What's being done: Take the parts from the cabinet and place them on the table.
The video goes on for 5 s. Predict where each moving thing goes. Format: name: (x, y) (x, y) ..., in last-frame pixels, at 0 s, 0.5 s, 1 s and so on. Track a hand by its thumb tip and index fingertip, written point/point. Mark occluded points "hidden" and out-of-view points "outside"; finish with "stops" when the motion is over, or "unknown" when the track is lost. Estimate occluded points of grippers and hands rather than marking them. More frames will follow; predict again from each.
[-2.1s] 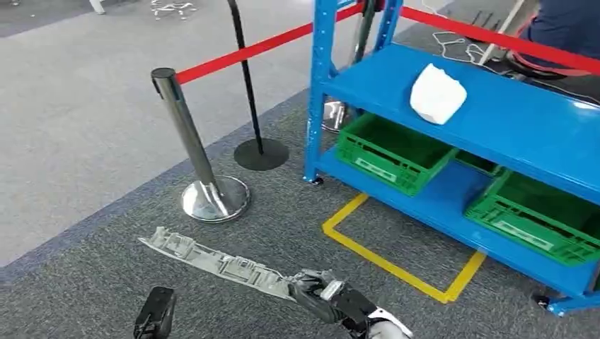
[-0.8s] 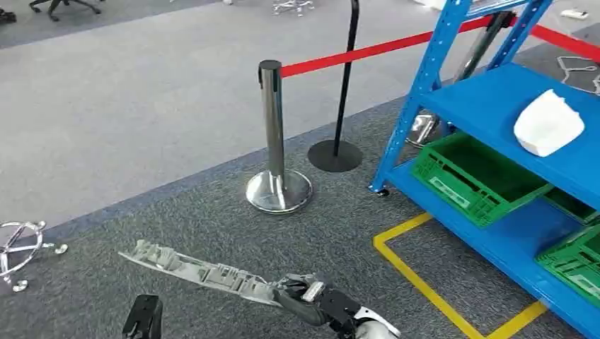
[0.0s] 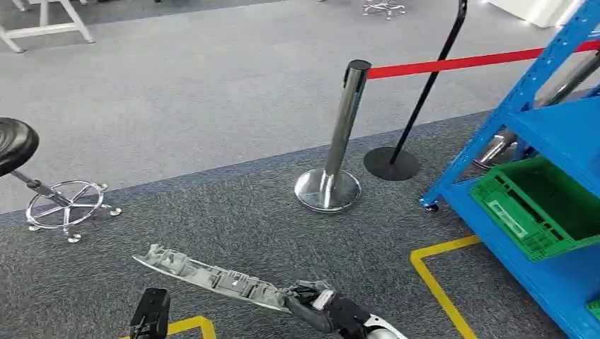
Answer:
gray plastic wheel cover: (223, 280) (220, 282) (211, 283) (214, 286) (224, 294) (227, 299) (219, 300) (210, 300) (207, 302) stops
right robot hand: (284, 299)/(287, 288) (283, 300)/(286, 290) (277, 300)/(279, 290) (281, 303)/(283, 292) (291, 311)/(294, 300) (295, 316)/(298, 304) (289, 316)/(291, 304) (283, 316)/(285, 303) (280, 317)/(283, 304) stops

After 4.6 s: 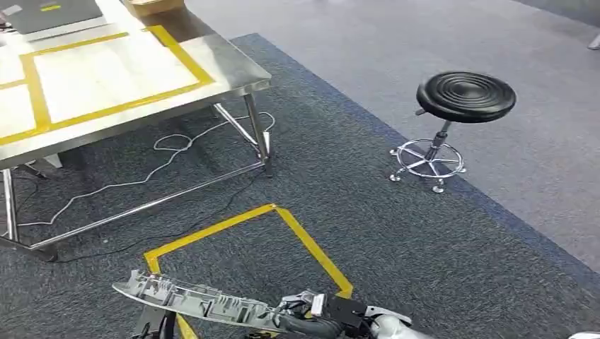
gray plastic wheel cover: (204, 303) (205, 305) (208, 303) (217, 282) (226, 261) (244, 240) (281, 208) (279, 188) (269, 199) (265, 205) (260, 210)
right robot hand: (277, 318)/(280, 305) (277, 320)/(281, 307) (278, 319)/(282, 306) (279, 302)/(284, 290) (281, 285)/(285, 274) (291, 268)/(296, 258) (322, 243)/(325, 234) (323, 228)/(325, 219) (315, 237)/(318, 228) (311, 242)/(314, 233) (306, 246)/(311, 237)

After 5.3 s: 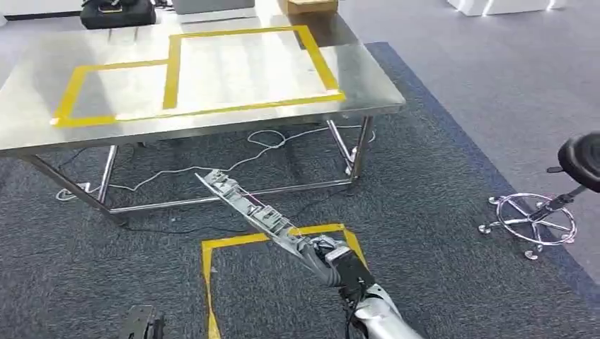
gray plastic wheel cover: (258, 214) (256, 210) (277, 178) (267, 173) (260, 175) (255, 174) (247, 172) (228, 174) (212, 176) (215, 174) (218, 172)
right robot hand: (304, 249)/(308, 240) (305, 248)/(310, 240) (331, 231)/(329, 222) (328, 229)/(328, 219) (322, 232)/(323, 221) (318, 234)/(317, 222) (312, 233)/(307, 220) (296, 229)/(288, 215) (284, 226)/(274, 212) (288, 226)/(281, 213) (293, 226)/(288, 214)

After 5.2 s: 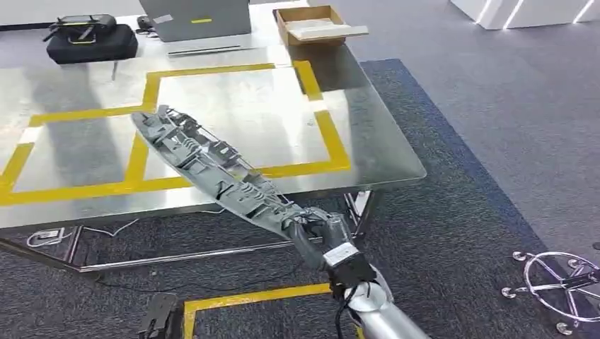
gray plastic wheel cover: (219, 171) (232, 172) (235, 169) (234, 159) (222, 164) (226, 168) (231, 171) (227, 174) (219, 178) (208, 184) (194, 190)
right robot hand: (294, 227)/(291, 214) (298, 228)/(291, 216) (293, 227)/(287, 207) (299, 221)/(290, 202) (297, 220)/(289, 205) (299, 224)/(290, 208) (300, 228)/(291, 212) (293, 231)/(285, 214) (279, 232)/(273, 216) (262, 231)/(260, 216) (251, 233)/(247, 218)

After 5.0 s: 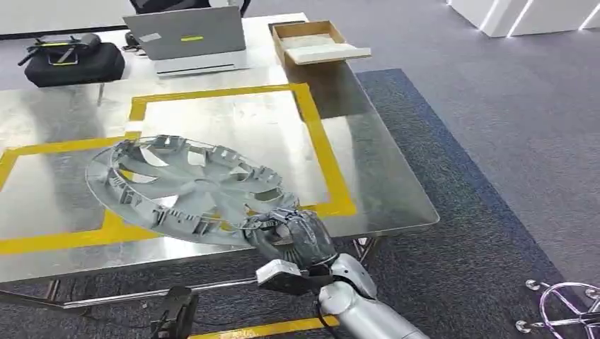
gray plastic wheel cover: (194, 190) (204, 193) (210, 198) (214, 187) (218, 172) (235, 167) (246, 171) (261, 170) (264, 170) (259, 176) (257, 177)
right robot hand: (251, 233)/(247, 218) (259, 237)/(255, 222) (258, 246)/(253, 229) (266, 237)/(261, 221) (276, 223)/(270, 210) (283, 221)/(279, 206) (285, 230)/(284, 211) (296, 230)/(297, 210) (298, 230)/(301, 211) (293, 235)/(295, 216) (292, 236)/(294, 217)
person's hand: outside outside outside outside outside outside outside outside outside (480, 35)/(481, 40) (436, 33)/(441, 38)

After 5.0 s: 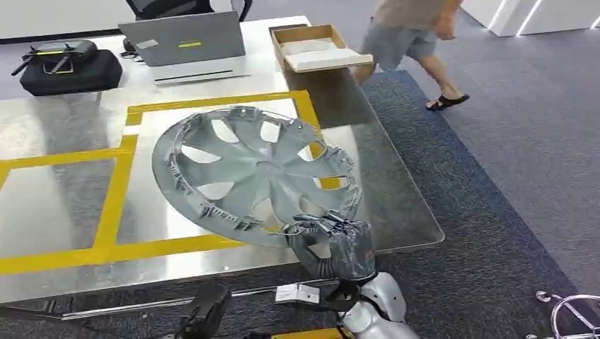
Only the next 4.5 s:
gray plastic wheel cover: (257, 177) (274, 177) (277, 179) (261, 185) (243, 192) (230, 189) (268, 146) (306, 138) (308, 137) (311, 137)
right robot hand: (292, 236)/(294, 217) (306, 237)/(308, 219) (309, 239)/(311, 221) (296, 242)/(297, 224) (282, 246)/(282, 228) (274, 242)/(271, 226) (311, 207)/(309, 196) (343, 198)/(344, 189) (346, 200)/(347, 191) (348, 200)/(350, 191)
person's hand: (436, 33)/(441, 38) outside outside outside (125, 32)/(118, 38) (129, 35)/(123, 40) (131, 38)/(126, 44) (138, 36)/(132, 41) (139, 35)/(133, 41) (133, 37)/(127, 42)

